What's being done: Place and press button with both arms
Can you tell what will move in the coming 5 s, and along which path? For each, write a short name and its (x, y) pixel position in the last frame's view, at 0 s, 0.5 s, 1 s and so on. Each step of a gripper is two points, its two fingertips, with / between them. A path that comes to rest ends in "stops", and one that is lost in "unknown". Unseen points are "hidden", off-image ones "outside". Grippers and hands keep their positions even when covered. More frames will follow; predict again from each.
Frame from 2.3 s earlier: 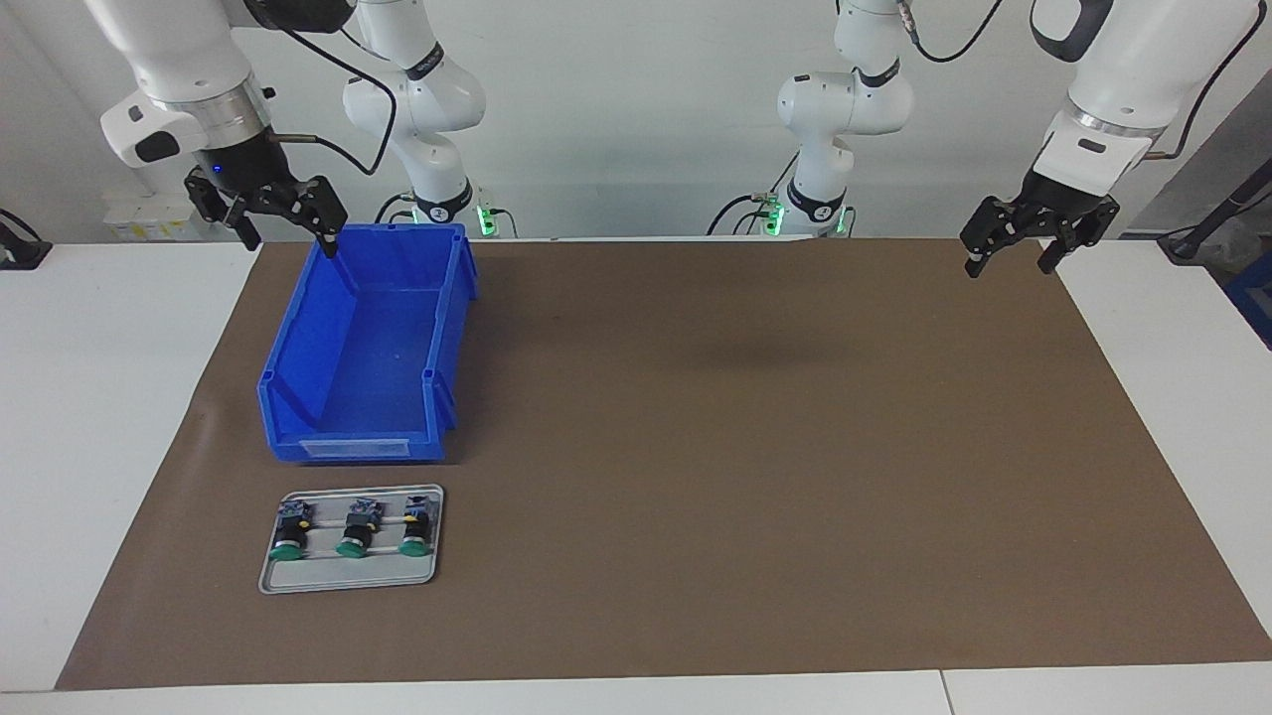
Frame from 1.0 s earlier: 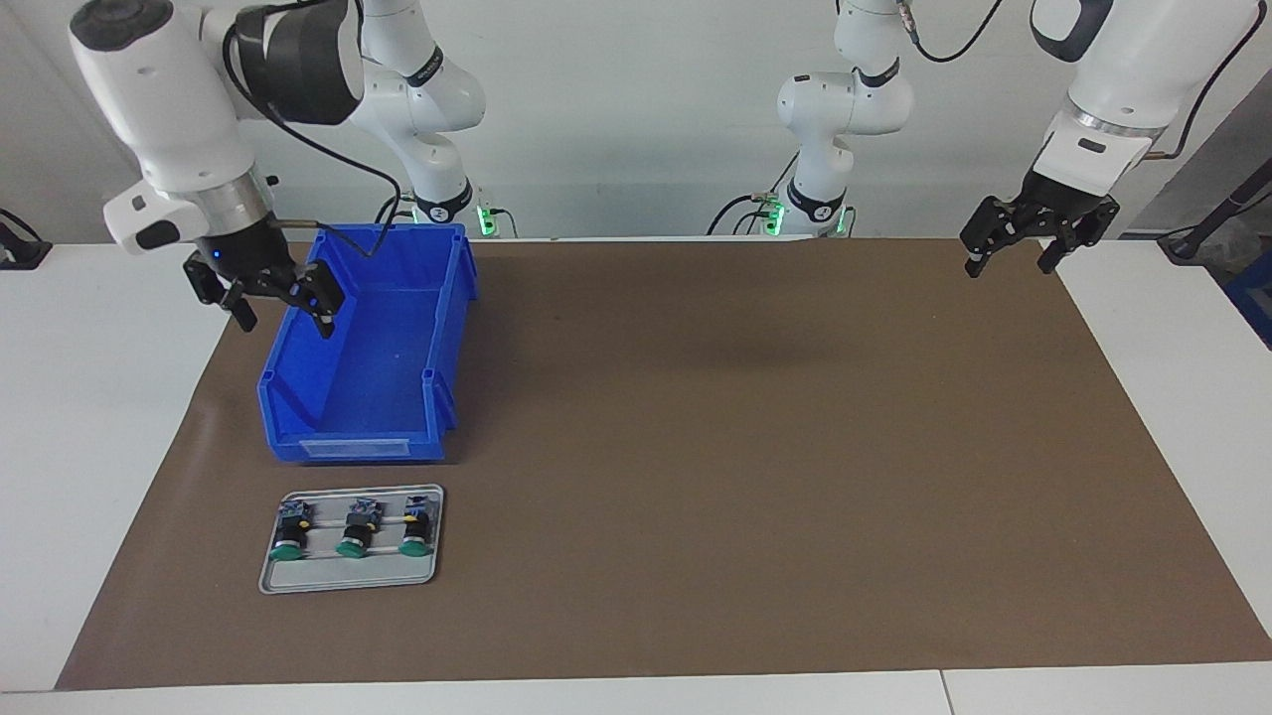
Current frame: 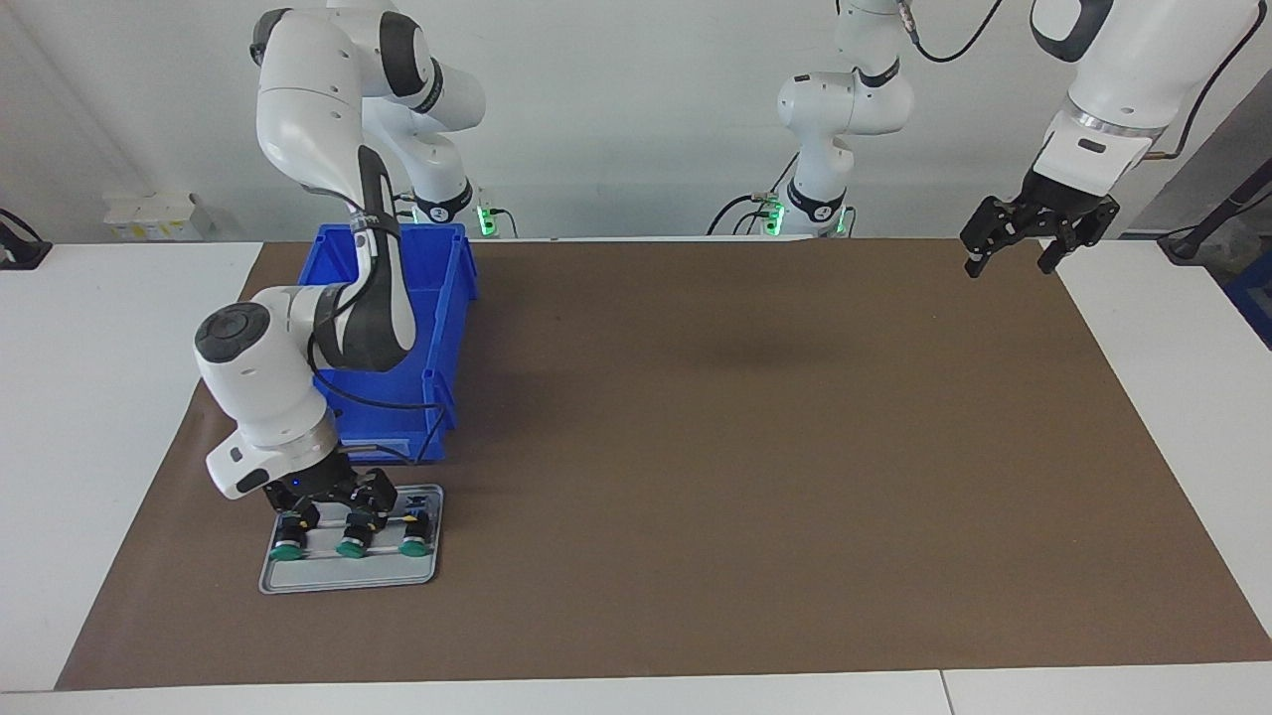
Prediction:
green push button: (358, 528) (357, 529) (356, 530) (377, 513) (399, 494) (546, 440) (678, 410) (719, 411) (735, 413) stops
robot's left gripper: (972, 273)/(1040, 269) (972, 273)/(1040, 269) (972, 273)/(1040, 269) (972, 273)/(1040, 269) (972, 273)/(1040, 269) (972, 273)/(1040, 269) (972, 273)/(1040, 269) (970, 271)/(1038, 267) (957, 267)/(1025, 265) (933, 259)/(1003, 262) (897, 262)/(964, 284)
robot's right gripper: (324, 523)/(385, 523) (329, 524)/(384, 526) (346, 527)/(372, 528) (329, 524)/(356, 527) (407, 473)/(428, 486) (594, 414)/(606, 434) (685, 403)/(693, 422) (727, 403)/(734, 420) (729, 409)/(737, 425) (729, 391)/(752, 424) (636, 396)/(670, 431)

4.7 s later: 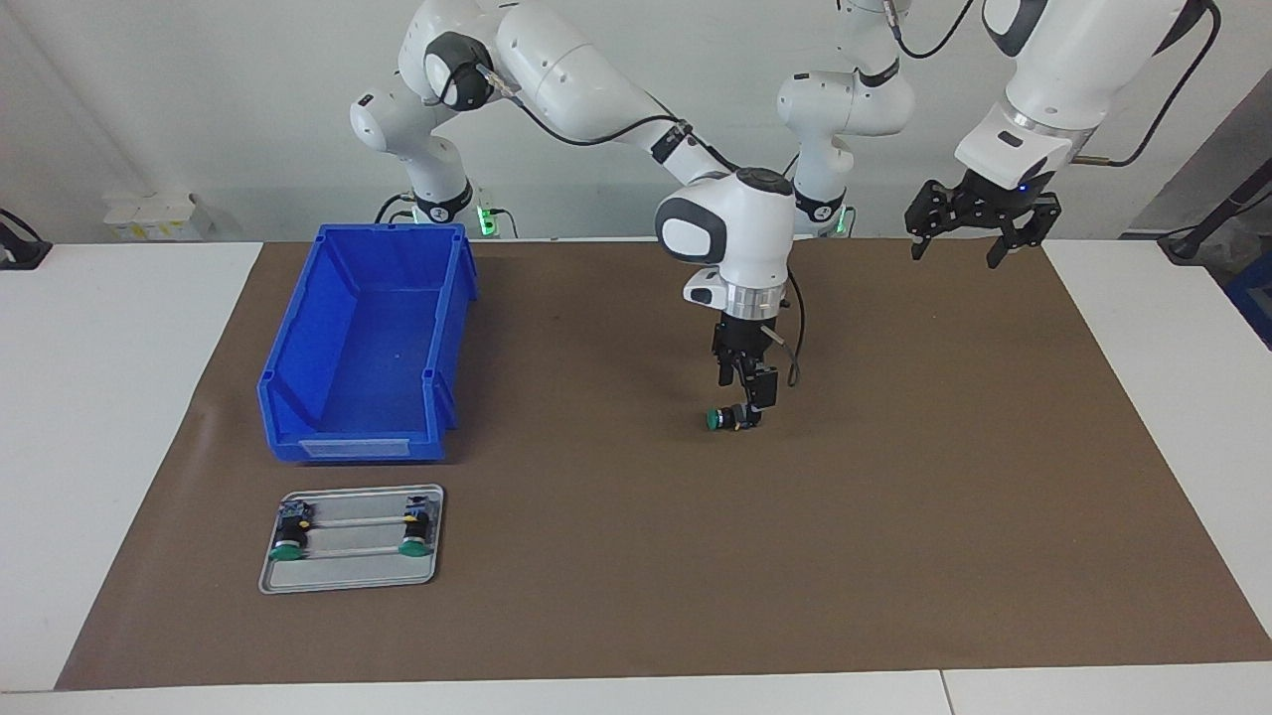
robot's left gripper: (914, 255)/(984, 264) (857, 262)/(918, 290) (792, 304)/(831, 343) (741, 351)/(767, 390) (734, 381)/(754, 420) (715, 398)/(732, 438) (714, 389)/(729, 433) (712, 389)/(727, 433) (708, 393)/(722, 435) (706, 396)/(720, 436) (706, 407)/(714, 431)
robot's right gripper: (716, 389)/(743, 422) (542, 393)/(583, 429) (336, 357)/(391, 385) (252, 254)/(318, 274) (260, 247)/(331, 260) (250, 236)/(323, 248) (249, 238)/(322, 249) (248, 238)/(321, 249) stops

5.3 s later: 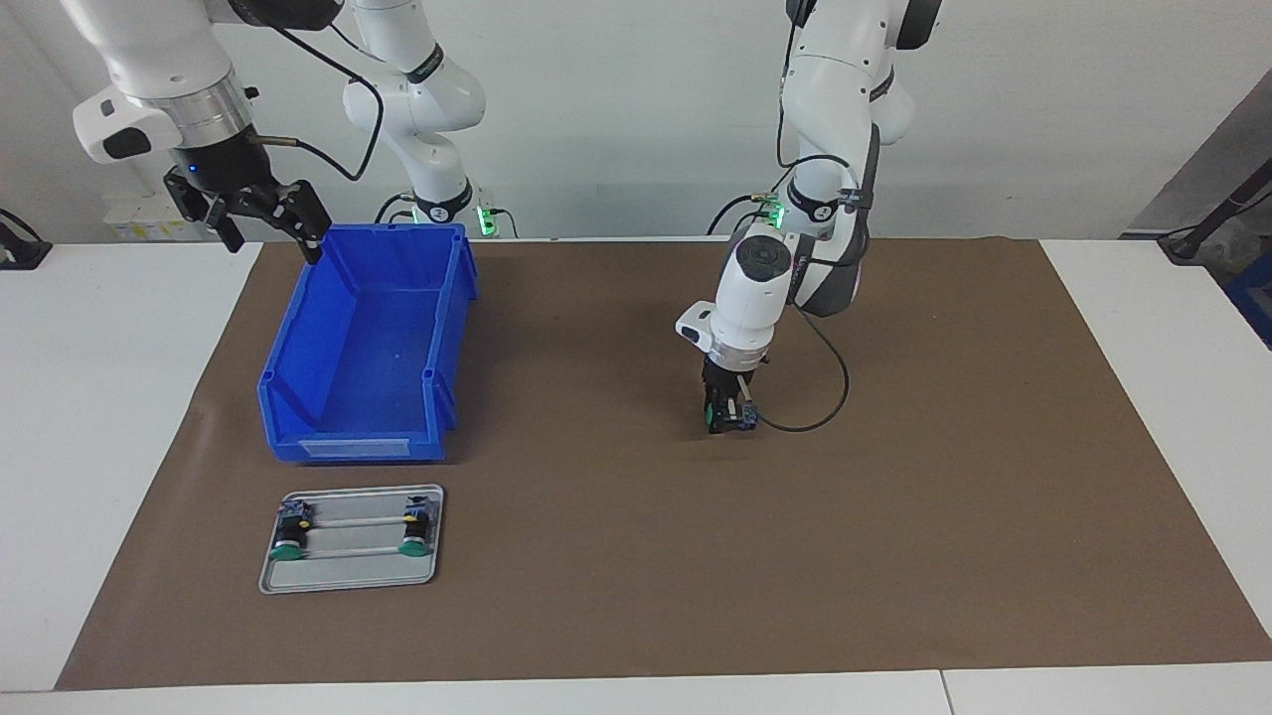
robot's left gripper: (708, 411)/(713, 430) (720, 418)/(726, 437) (716, 425)/(724, 445) (721, 426)/(731, 449) (723, 418)/(731, 442) (717, 397)/(725, 420) (707, 392)/(716, 414) (694, 391)/(702, 413) (708, 388)/(716, 410) stops

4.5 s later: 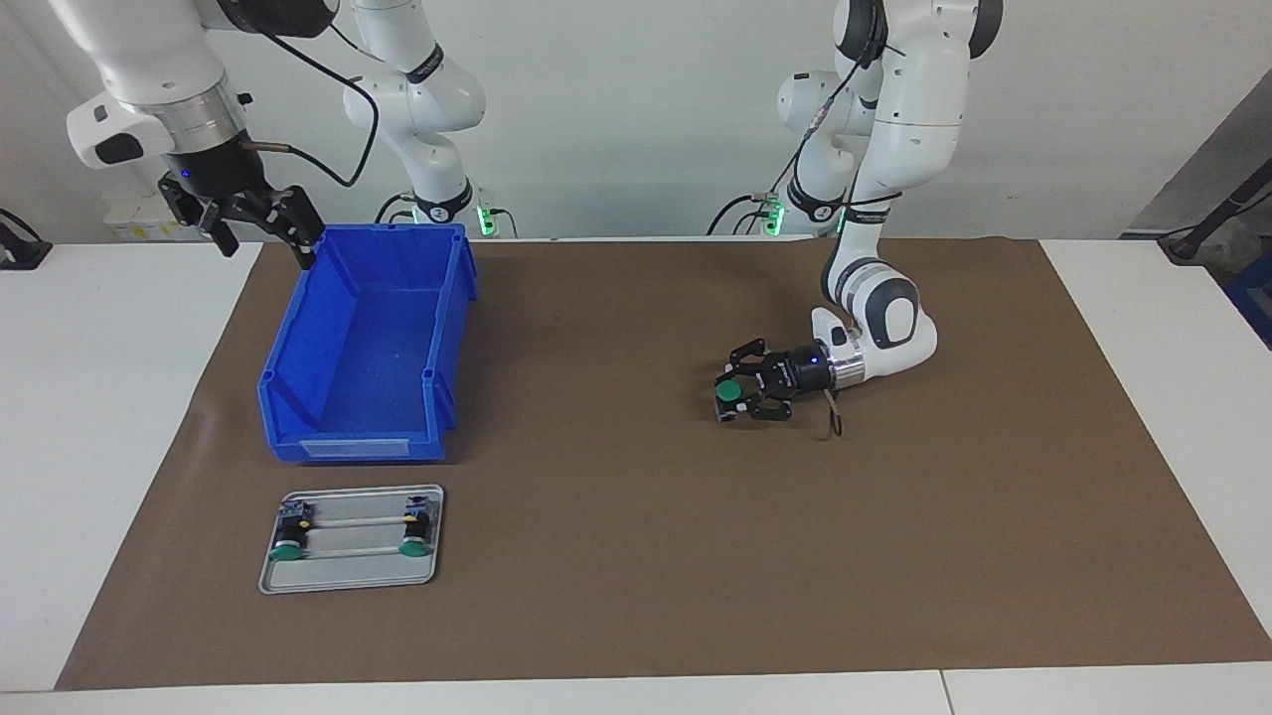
robot's left gripper: (713, 385)/(720, 407) (713, 385)/(721, 407) (713, 384)/(724, 412) (713, 376)/(729, 418) (715, 373)/(732, 420) (714, 372)/(732, 420) (716, 368)/(732, 416) (738, 367)/(754, 415) (820, 361)/(836, 413) (902, 312)/(937, 366) (843, 267)/(898, 299)

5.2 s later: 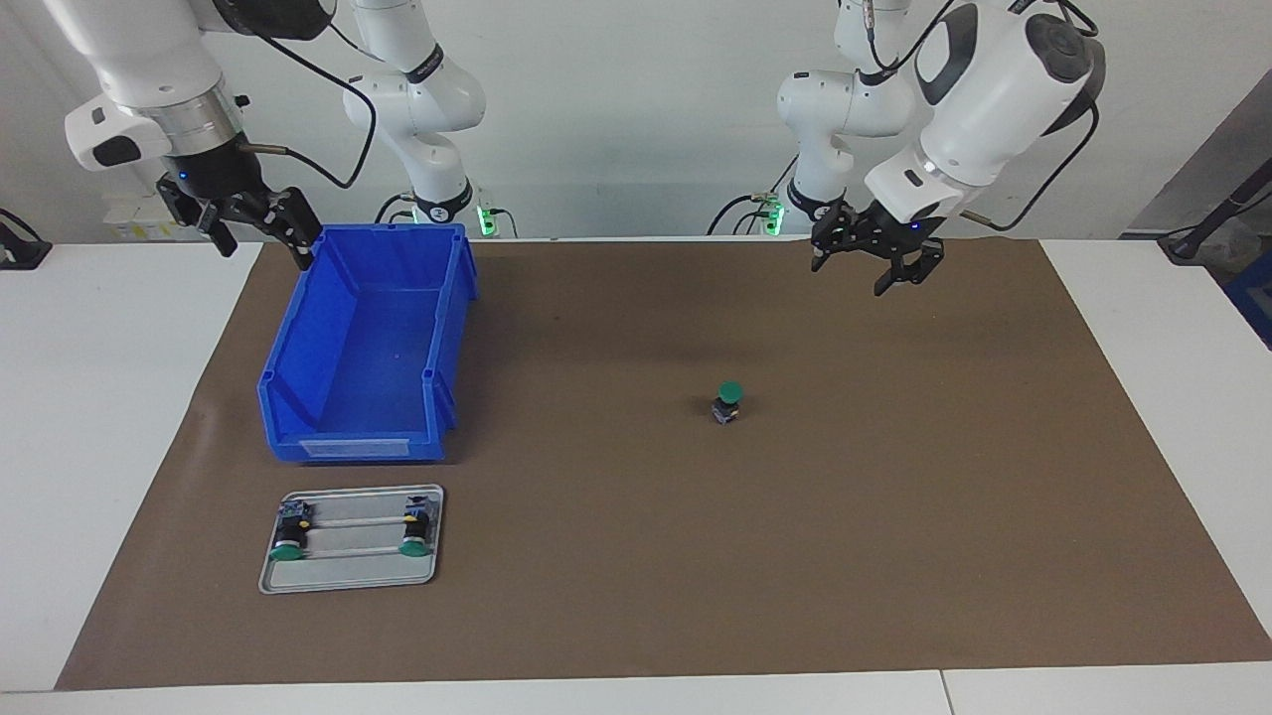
robot's left gripper: (816, 268)/(874, 290) (769, 295)/(802, 296) (757, 337)/(759, 338) (735, 377)/(737, 377) (730, 388)/(732, 388) (730, 390)/(733, 390) (732, 396)/(735, 397) (732, 399)/(736, 399) (732, 400)/(736, 400) (730, 392)/(738, 393) (750, 353)/(780, 356)

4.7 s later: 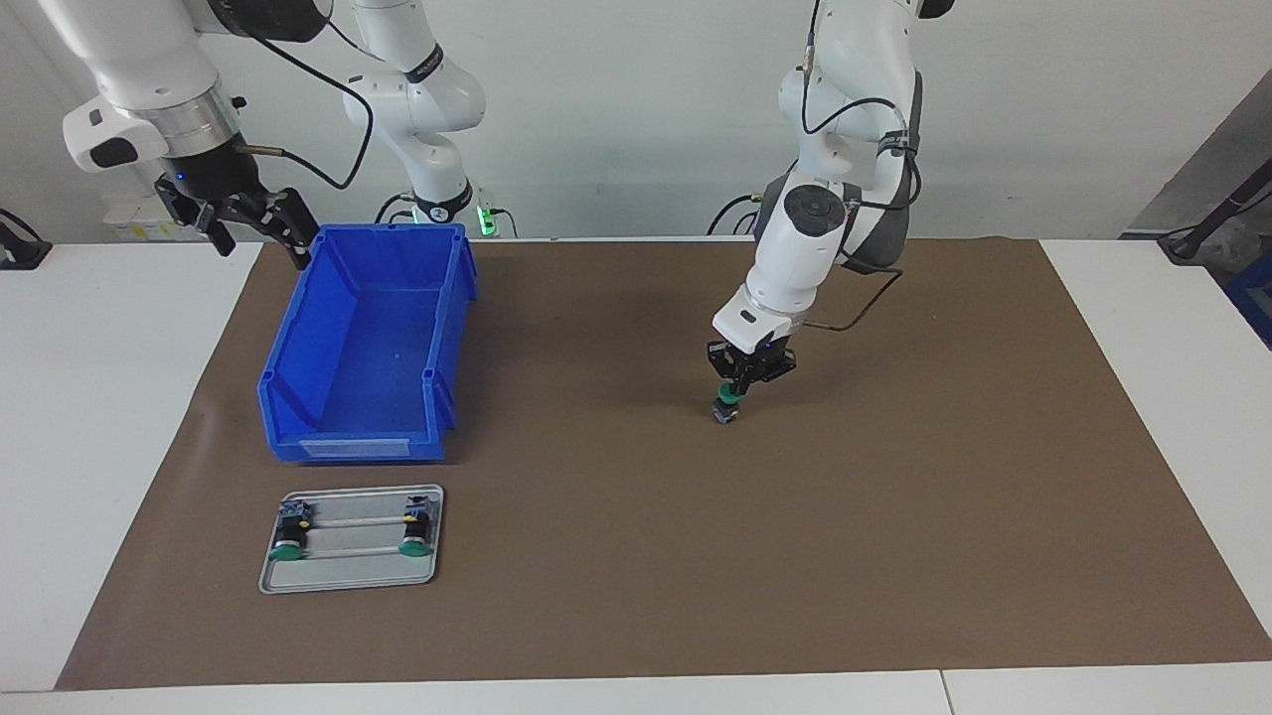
green push button: (727, 401) (727, 401) (727, 401) (727, 401) (727, 401) (727, 401) (727, 401) (726, 401) (711, 395) (642, 384) (488, 380)
robot's left gripper: (733, 382)/(743, 383) (797, 346)/(837, 350) (902, 315)/(948, 321) (927, 265)/(985, 271) (941, 261)/(1008, 267) (953, 266)/(1021, 267) (953, 280)/(1020, 280) (951, 277)/(1017, 278) stops
robot's right gripper: (232, 251)/(303, 264) (233, 251)/(304, 264) (271, 262)/(346, 269) (479, 311)/(544, 320) (651, 349)/(708, 356) (706, 395)/(762, 398) (699, 401)/(754, 404) (712, 406)/(735, 408) (708, 404)/(728, 405) (612, 389)/(636, 392) (453, 385)/(478, 387)

